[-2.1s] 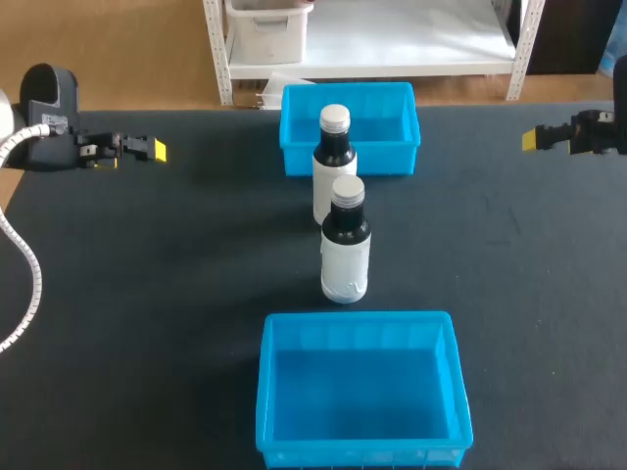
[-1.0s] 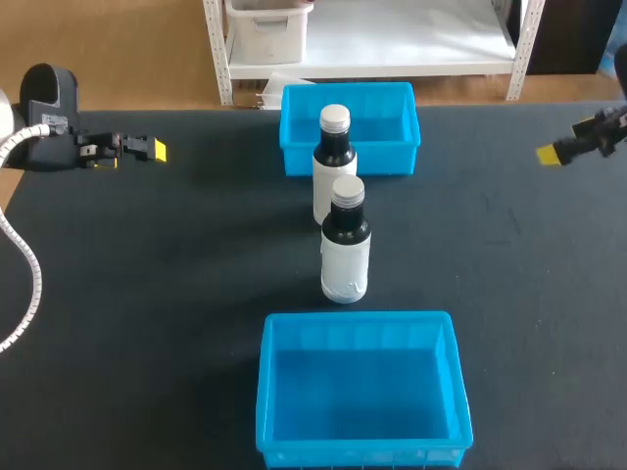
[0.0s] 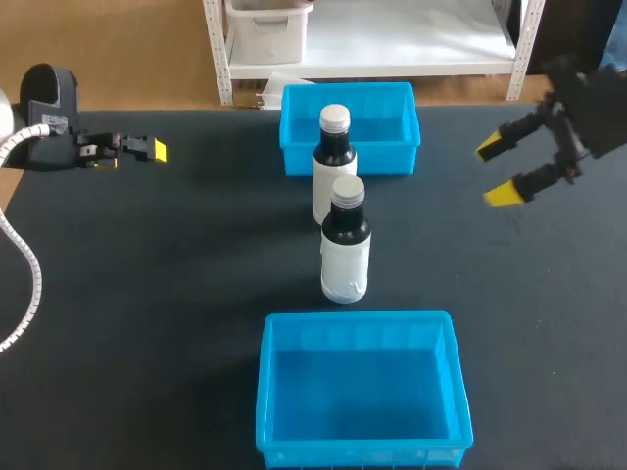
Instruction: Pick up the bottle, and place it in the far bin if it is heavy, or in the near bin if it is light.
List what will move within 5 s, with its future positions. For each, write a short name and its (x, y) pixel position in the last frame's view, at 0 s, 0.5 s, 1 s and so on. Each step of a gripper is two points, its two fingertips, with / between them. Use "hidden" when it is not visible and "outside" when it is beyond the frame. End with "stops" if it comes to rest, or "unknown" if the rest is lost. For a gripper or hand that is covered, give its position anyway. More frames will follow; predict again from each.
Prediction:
dark bottle with white label and cap: (346, 243) (346, 243) (346, 243) (346, 243) (346, 244) (347, 245) (348, 246) (356, 230) (381, 201) (425, 181) (459, 182)
robot's right gripper: (489, 198)/(481, 158) (417, 231)/(410, 187) (388, 230)/(378, 188) (364, 234)/(354, 192) (343, 243)/(334, 201) (340, 235)/(334, 205) (339, 229)/(334, 209) (344, 208)/(340, 188) (367, 178)/(365, 158) (419, 155)/(418, 136) (453, 156)/(453, 136)

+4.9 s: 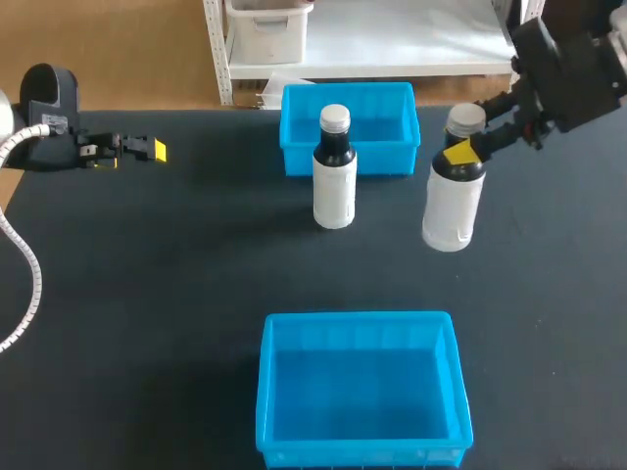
dark bottle with white label and cap: (456, 182) (478, 172) (505, 127) (490, 88) (431, 66) (372, 61) (339, 73) (326, 87) (323, 91) (320, 95) (319, 96)
robot's right gripper: (448, 156)/(448, 136) (472, 149)/(473, 129) (503, 99)/(504, 80) (487, 64)/(487, 46) (423, 35)/(424, 18) (356, 35)/(359, 20) (324, 51)/(329, 36) (311, 67)/(317, 51) (305, 77)/(312, 62) (303, 79)/(313, 62) (316, 83)/(335, 53)

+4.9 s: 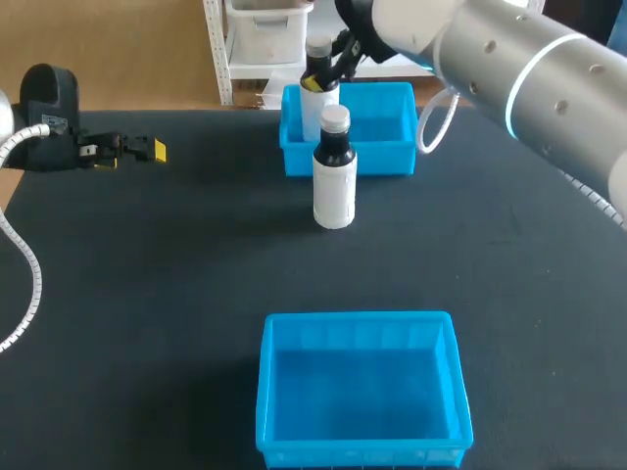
dark bottle with white label and cap: (335, 169) (335, 169) (335, 169) (335, 169) (335, 169) (335, 169) (335, 169) (335, 169) (336, 171) (350, 154) (382, 129)
robot's right gripper: (310, 85)/(328, 54) (358, 80)/(372, 53) (418, 93)/(415, 70) (413, 119)/(403, 95) (380, 144)/(371, 117) (351, 152)/(349, 122) (334, 158)/(335, 126) (327, 160)/(328, 129) (327, 149)/(327, 135) (337, 134)/(337, 119) (372, 103)/(373, 87)

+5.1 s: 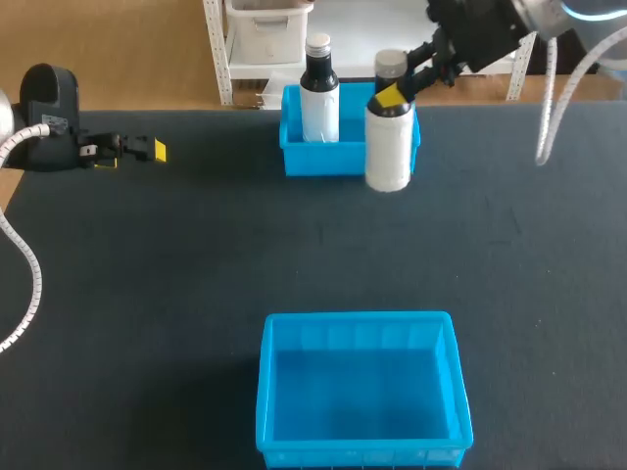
dark bottle with white label and cap: (390, 124) (443, 116) (484, 124) (491, 154) (450, 197) (377, 282) (344, 320) (330, 333) (322, 339) stops
robot's right gripper: (382, 100)/(383, 84) (436, 89)/(439, 74) (478, 100)/(481, 83) (505, 115)/(503, 95) (440, 172)/(436, 148) (365, 264)/(362, 233) (335, 302)/(329, 272) (319, 326)/(311, 297) (313, 326)/(305, 298) (320, 336)/(306, 289) (377, 313)/(359, 256)

